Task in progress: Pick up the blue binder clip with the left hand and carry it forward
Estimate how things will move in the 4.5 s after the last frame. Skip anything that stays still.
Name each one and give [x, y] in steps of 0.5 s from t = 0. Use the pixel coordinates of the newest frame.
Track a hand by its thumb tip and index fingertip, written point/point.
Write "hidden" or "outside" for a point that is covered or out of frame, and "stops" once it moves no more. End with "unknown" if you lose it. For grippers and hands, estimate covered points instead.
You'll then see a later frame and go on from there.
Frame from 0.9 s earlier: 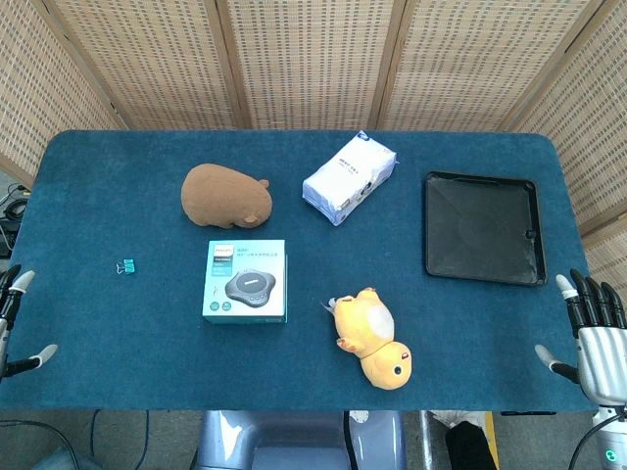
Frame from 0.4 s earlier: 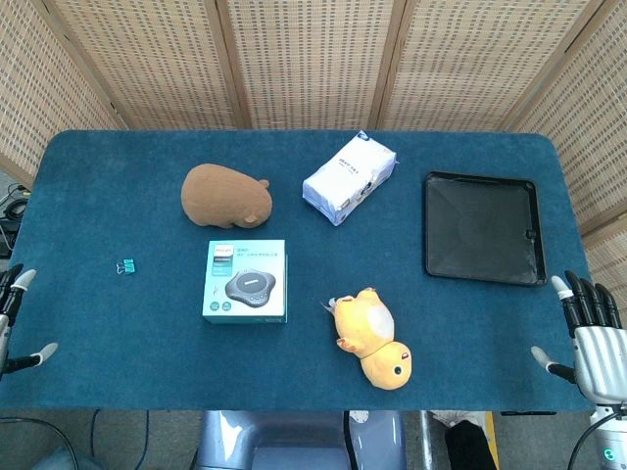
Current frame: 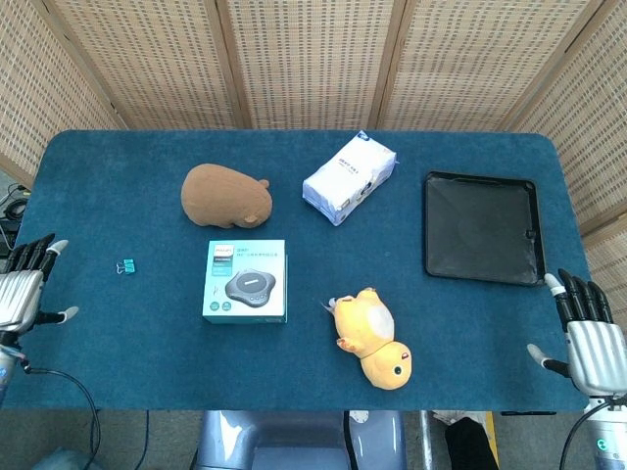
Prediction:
blue binder clip: [126, 266] [126, 266] [126, 266] [126, 266] [124, 270] [130, 253] [191, 257] [230, 275] [248, 280] [250, 279]
left robot hand: [76, 309]/[67, 242] [106, 279]/[105, 244] [122, 271]/[122, 252] [129, 278]/[129, 258] [127, 277]/[127, 260] [134, 260]/[134, 244] [193, 266]/[198, 247] [229, 284]/[238, 264] [244, 290]/[260, 251] [202, 277]/[212, 213]

